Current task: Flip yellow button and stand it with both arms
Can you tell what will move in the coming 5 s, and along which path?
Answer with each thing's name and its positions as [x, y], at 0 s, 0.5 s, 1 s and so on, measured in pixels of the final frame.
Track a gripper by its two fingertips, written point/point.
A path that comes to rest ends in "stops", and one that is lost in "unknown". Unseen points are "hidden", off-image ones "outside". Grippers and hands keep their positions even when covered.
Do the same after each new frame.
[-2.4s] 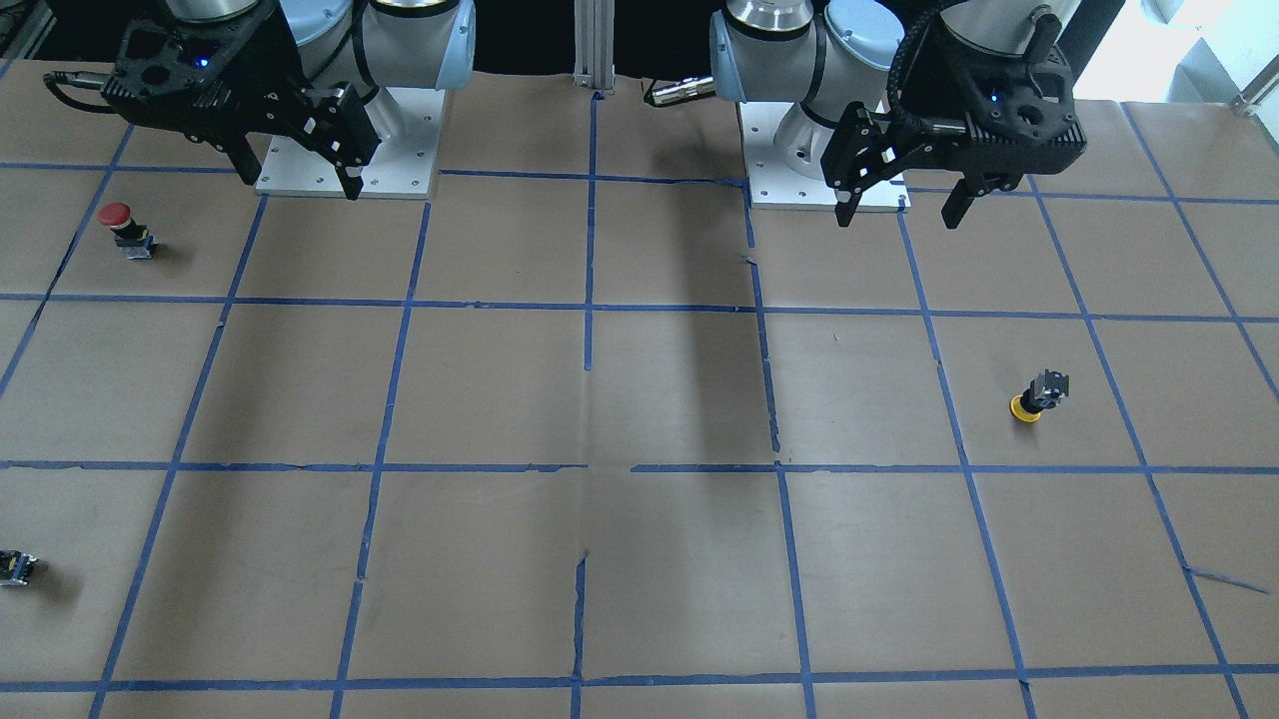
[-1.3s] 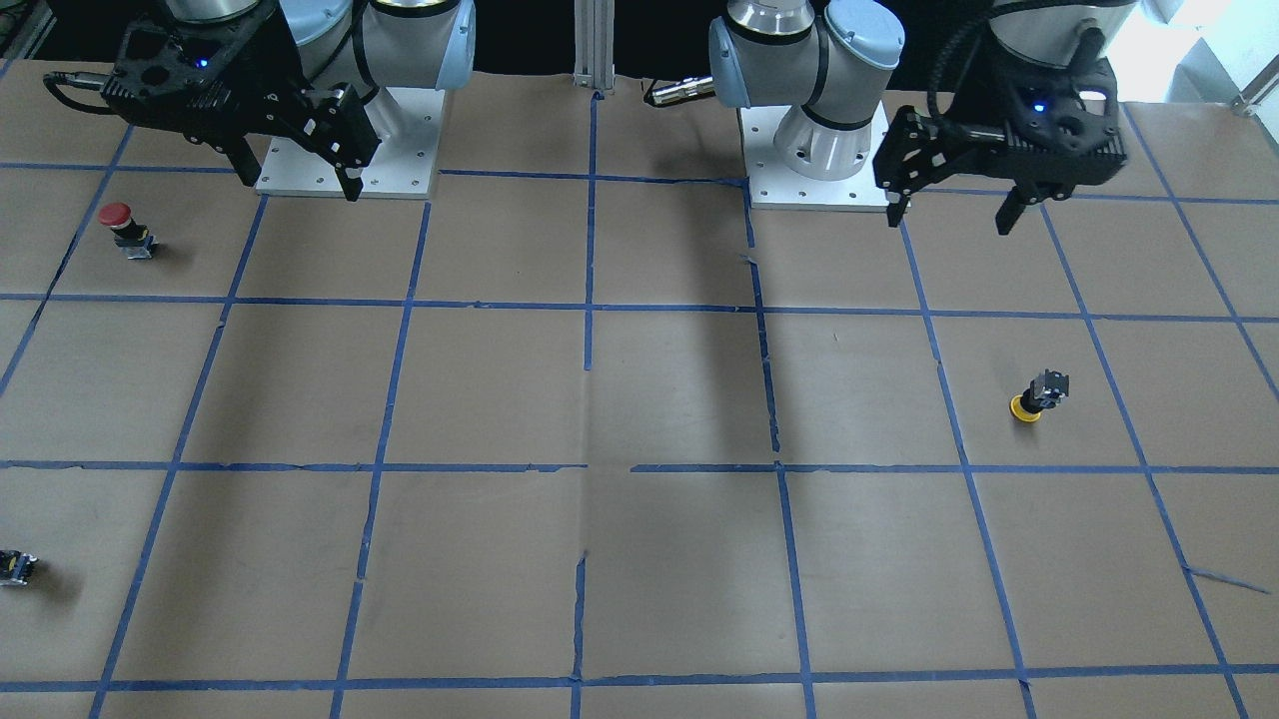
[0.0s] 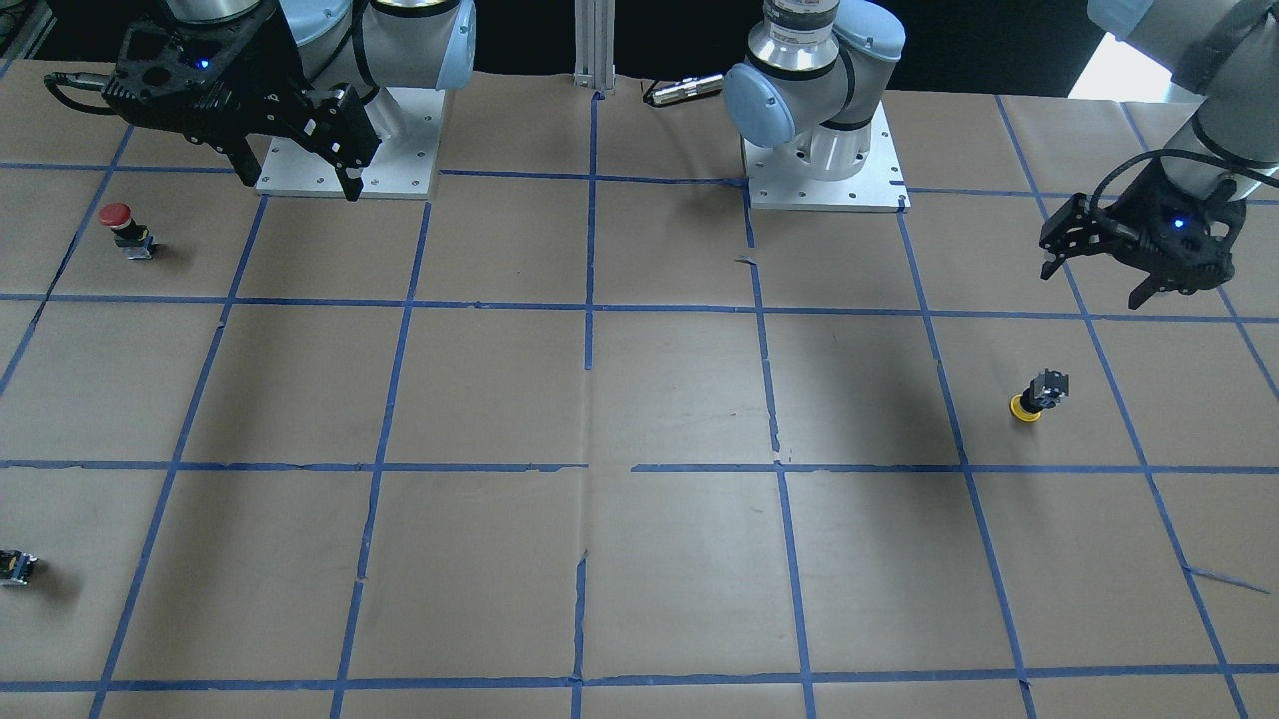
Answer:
yellow push button: [1039, 395] [1039, 395] [1039, 395] [1039, 395] [1039, 395] [1039, 395] [1039, 395] [1039, 395] [1037, 394] [1034, 392] [939, 339]
robot's left gripper: [1126, 301]/[1046, 275] [1097, 346]/[1028, 315] [1100, 374]/[1033, 345] [1092, 377]/[1026, 350] [1084, 384]/[1019, 360] [1086, 396]/[1022, 374] [1088, 401]/[1022, 383] [1078, 394]/[1019, 377] [1056, 389]/[1032, 382] [1055, 381]/[1031, 374] [979, 387]/[955, 376]
robot's right gripper: [353, 195]/[260, 182] [353, 194]/[261, 181] [353, 194]/[260, 181] [353, 194]/[260, 181] [353, 193]/[260, 181] [352, 192]/[260, 180] [343, 188]/[252, 173] [347, 170]/[259, 154] [389, 172]/[325, 147] [402, 171]/[346, 143] [413, 169]/[359, 142]

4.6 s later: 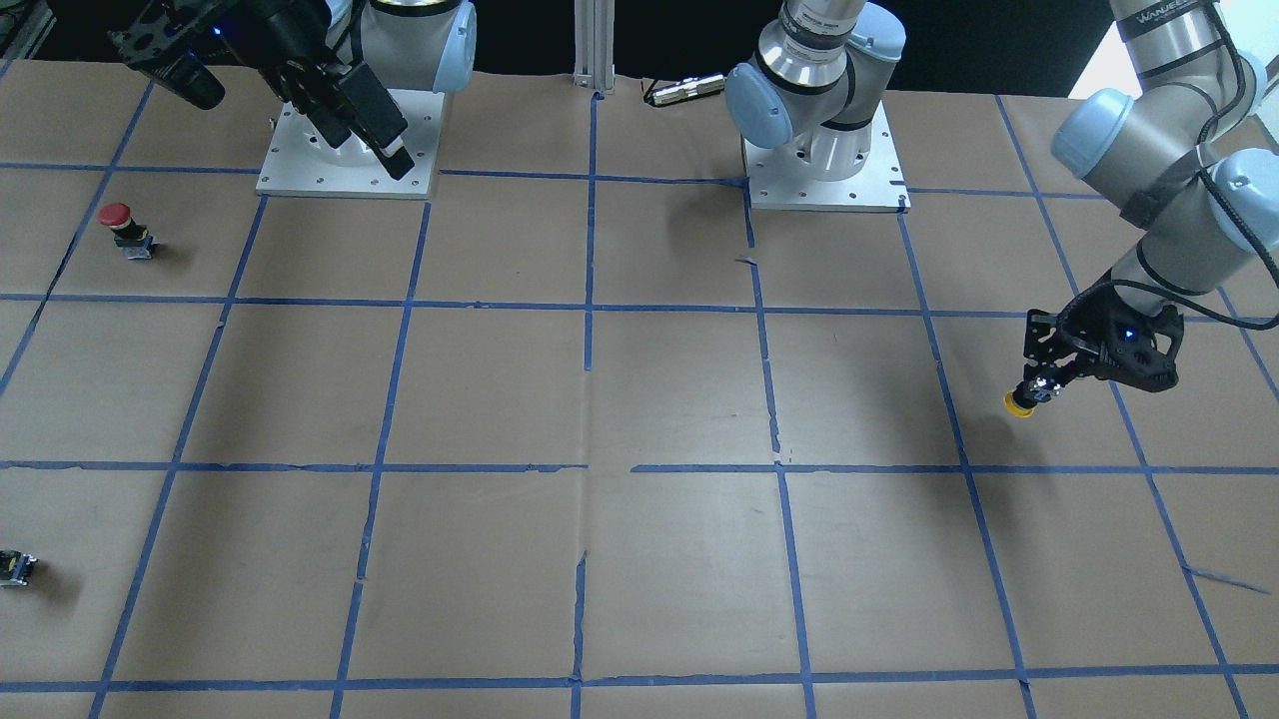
yellow push button: [1033, 391] [923, 330] [814, 268] [712, 207] [660, 149] [607, 90] stops
robot's left gripper: [1052, 382]/[1027, 374] [961, 384]/[936, 373] [829, 310]/[810, 293] [728, 199]/[717, 176] [649, 112]/[637, 81] [625, 86]/[614, 50] [620, 81]/[611, 42] [621, 91]/[612, 52] stops
robot's right gripper: [402, 171]/[346, 142] [417, 168]/[363, 142] [424, 167]/[376, 141] [435, 164]/[397, 140] [482, 132]/[460, 113] [512, 95]/[502, 75] [527, 87]/[523, 64] [533, 111]/[532, 82] [539, 123]/[538, 93] [545, 117]/[545, 88] [552, 115]/[551, 95]

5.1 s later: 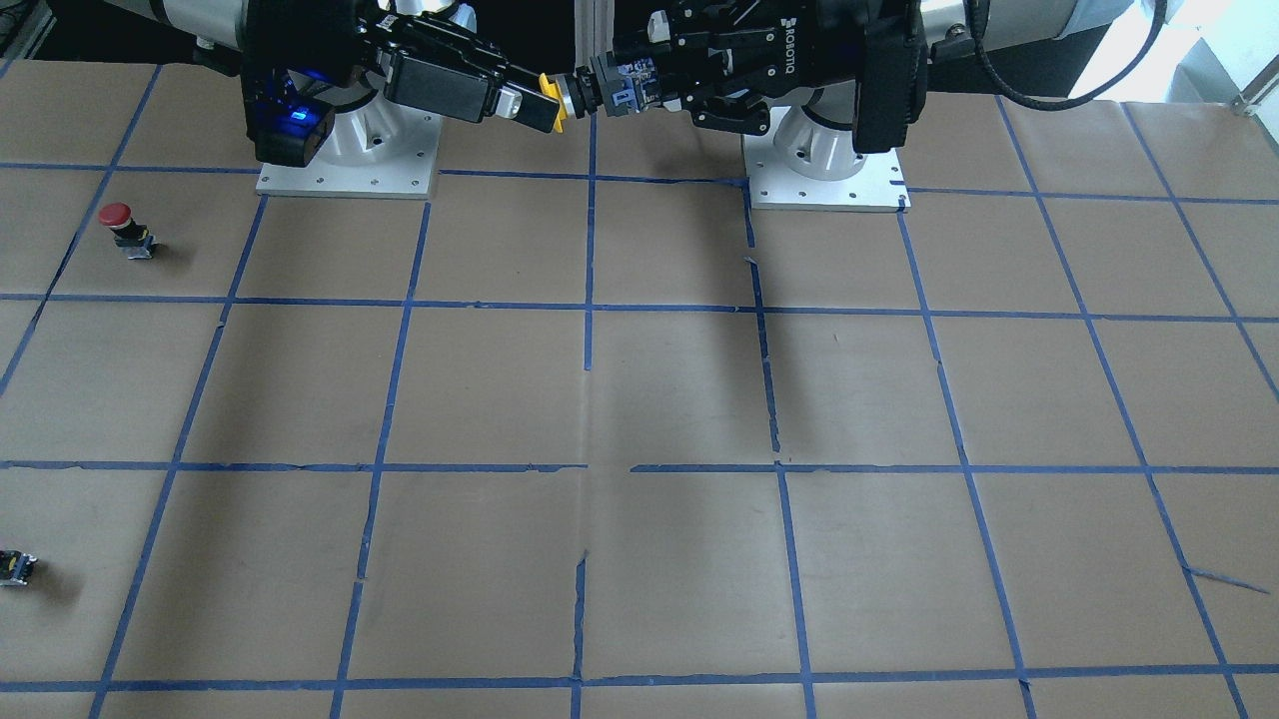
yellow push button: [600, 90] [600, 89] [560, 116] [421, 207] [290, 247] [159, 286] [94, 312] [56, 337] [37, 362] [44, 374] [60, 377]
robot's left gripper: [621, 96]/[612, 57] [620, 97]/[611, 55] [636, 117]/[612, 9] [642, 124]/[613, 24] [665, 172]/[623, 99] [739, 265]/[678, 226] [850, 270]/[765, 253] [870, 246]/[780, 243] [873, 274]/[783, 278] [933, 251]/[838, 262] [946, 238]/[850, 251]
robot's right gripper: [554, 114]/[553, 97] [554, 113]/[553, 96] [532, 125]/[534, 109] [368, 234]/[378, 218] [274, 283]/[263, 270] [150, 289]/[119, 281] [79, 318]/[41, 317] [58, 330]/[20, 337] [33, 359]/outside [49, 370]/[14, 375] [65, 371]/[30, 375]

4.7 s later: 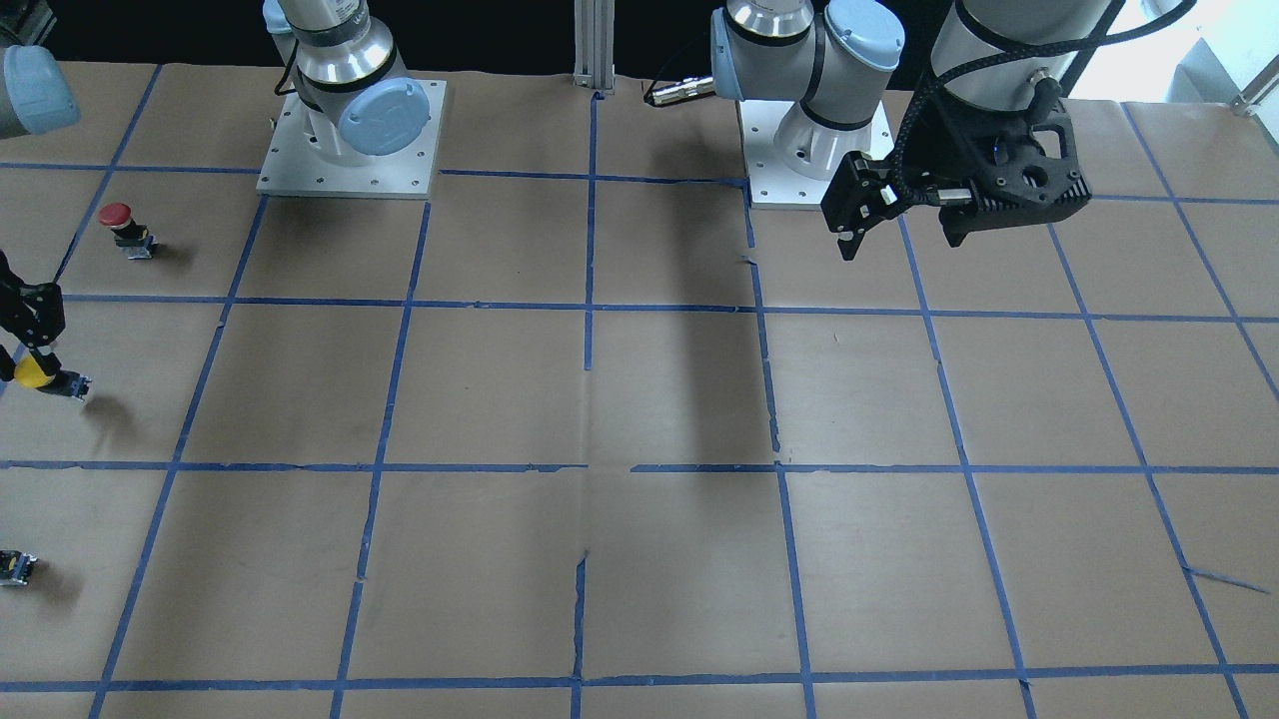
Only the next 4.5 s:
yellow push button: [52, 377] [66, 376] [77, 375] stops
robot's left gripper: [945, 242]/[849, 254] [938, 239]/[843, 250] [931, 241]/[837, 250] [927, 242]/[833, 250] [918, 241]/[824, 247] [921, 237]/[828, 244] [924, 231]/[832, 238] [924, 224]/[832, 232] [928, 215]/[835, 222] [928, 214]/[835, 221]
robot's right gripper: [55, 372]/[19, 377] [73, 369]/[39, 373] [77, 368]/[42, 373] [82, 355]/[14, 362] [57, 325]/outside [42, 311]/outside [164, 259]/[79, 245] [293, 188]/[198, 173] [346, 162]/[249, 146] [346, 178]/[250, 160]

